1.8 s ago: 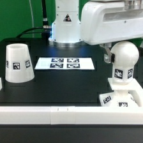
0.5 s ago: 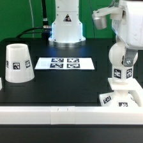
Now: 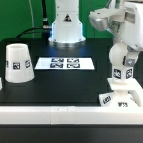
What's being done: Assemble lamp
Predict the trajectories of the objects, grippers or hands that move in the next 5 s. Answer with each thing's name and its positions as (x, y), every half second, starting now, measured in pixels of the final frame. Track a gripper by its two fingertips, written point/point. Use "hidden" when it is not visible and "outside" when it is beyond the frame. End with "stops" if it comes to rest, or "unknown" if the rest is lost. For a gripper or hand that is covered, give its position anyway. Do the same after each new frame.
gripper: (127, 64)/(118, 56) (125, 64)/(119, 56) (118, 63)/(127, 57) (115, 62)/(133, 58) (112, 60)/(136, 59) (110, 59)/(137, 60) (113, 58)/(138, 62) (114, 57)/(140, 64) (111, 59)/outside (111, 61)/(142, 59) (114, 63)/(136, 58)

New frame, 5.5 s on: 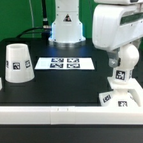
white lamp bulb: (124, 63) (124, 63) (124, 63) (124, 63) (124, 63) (124, 62) (125, 62) (125, 62) (124, 63) (123, 63) (121, 63)
gripper: (117, 65)/(130, 57) (126, 66)/(123, 57) (133, 66)/(119, 57) (131, 66)/(119, 58) (124, 66)/(124, 58) (117, 64)/(132, 59) (114, 62)/(135, 60) (110, 60)/(137, 62) (109, 59)/(135, 63) (113, 58)/(133, 65) (115, 57)/(134, 65)

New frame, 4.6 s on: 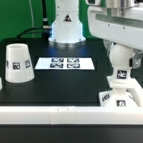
gripper: (114, 58)/(133, 65) (114, 57)/(135, 66) (111, 58)/(140, 63) (108, 59)/(140, 60) (95, 41)/(126, 41) (93, 40)/(123, 39) (58, 41)/(85, 40) (46, 42)/(73, 41) (33, 43)/(57, 41) (27, 43)/(51, 42) (21, 47)/(45, 45)

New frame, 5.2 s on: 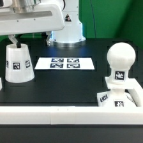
white lamp shade: (19, 64) (19, 64) (23, 63) (37, 56) (54, 47) (60, 44) (93, 21) (103, 18) (115, 12) (119, 30) (121, 44)
gripper: (20, 48)/(44, 45) (22, 51)/(41, 49) (32, 50)/(33, 50) (40, 47)/(42, 47) (65, 32)/(66, 32) (70, 30)/(71, 30) (106, 3)/(108, 2) outside outside (137, 10)/(139, 10) (137, 27)/(139, 27)

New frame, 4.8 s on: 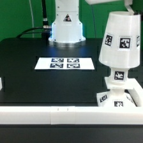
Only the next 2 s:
white lamp shade: (122, 41) (120, 49) (119, 64) (119, 67) (119, 67)
gripper: (137, 21)/(140, 21) (135, 30)/(137, 30) (129, 32)/(142, 31) (121, 25)/outside (120, 27)/outside

